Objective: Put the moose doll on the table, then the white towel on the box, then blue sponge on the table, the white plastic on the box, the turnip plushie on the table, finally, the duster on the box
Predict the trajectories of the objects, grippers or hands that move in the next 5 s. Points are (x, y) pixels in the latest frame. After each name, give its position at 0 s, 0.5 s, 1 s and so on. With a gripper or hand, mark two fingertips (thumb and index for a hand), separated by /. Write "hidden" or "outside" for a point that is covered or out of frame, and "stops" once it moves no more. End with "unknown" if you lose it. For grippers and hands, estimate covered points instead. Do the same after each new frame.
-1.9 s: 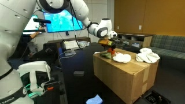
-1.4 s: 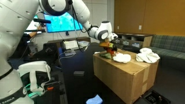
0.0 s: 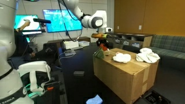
red turnip plushie with green leaves: (101, 51) (89, 58) (80, 62) (71, 67) (74, 70) (79, 74) (81, 76) (82, 79) stops
human hand on the left: (28, 22)/(30, 22) (25, 24)/(27, 25) (27, 29)/(30, 30) (31, 34)/(34, 35) (32, 34)/(34, 35) (32, 33)/(34, 34) (30, 33)/(32, 34) (28, 33)/(30, 33) (31, 33)/(33, 34) (34, 35)/(36, 36) (35, 37)/(37, 38)
human hand on the right: (35, 53)/(34, 55) (35, 53)/(35, 55) (35, 53)/(35, 55) (35, 53)/(34, 55) (35, 53)/(35, 55) (35, 53)/(35, 55) (32, 53)/(32, 55) (29, 53)/(29, 55) (31, 51)/(30, 53) (31, 51)/(31, 53) (32, 51)/(32, 53)
gripper: (103, 50)/(103, 50) (92, 57)/(92, 57) (82, 62)/(82, 62) (76, 66)/(76, 66) (79, 70)/(79, 70) (84, 72)/(83, 71) (86, 71)/(83, 68) (85, 71)/(81, 68) (79, 70)/(76, 66) (73, 67)/(72, 62) (73, 67)/(71, 62)

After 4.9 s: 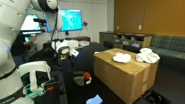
human hand on the left: (35, 37)/(37, 38) (36, 37)/(38, 38) (36, 38)/(38, 39) (36, 37)/(38, 38) (36, 37)/(38, 38) (36, 38)/(38, 38) (36, 39)/(38, 40) (35, 40)/(37, 41) (35, 40)/(37, 41) (34, 37)/(36, 38) (32, 31)/(34, 32)
gripper: (73, 67)/(72, 62) (72, 68)/(71, 63) (72, 69)/(71, 64) (75, 71)/(73, 66) (76, 69)/(74, 65) (80, 69)/(77, 66) (81, 72)/(78, 69) (82, 74)/(79, 71) (85, 77)/(82, 74) (84, 77)/(82, 75) (84, 76)/(82, 73)

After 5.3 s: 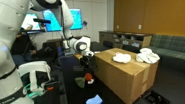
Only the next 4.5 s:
dark gray duster: (79, 68) (89, 59) (98, 52) (105, 51) (109, 52) (111, 53) stops
human hand on the left: (30, 27)/(32, 27) (35, 24)/(37, 25) (40, 24)/(42, 24) (42, 27)/(44, 27) (41, 25)/(43, 25) outside outside outside (5, 17)/(7, 17) (6, 17)/(9, 18)
gripper: (85, 71)/(82, 69) (94, 61)/(91, 58) (105, 53)/(101, 51) (111, 51)/(108, 49) (117, 54)/(113, 52) (117, 53)/(111, 49) (115, 48)/(108, 44) (116, 47)/(108, 41) (111, 53)/(104, 45) (118, 60)/(108, 52)

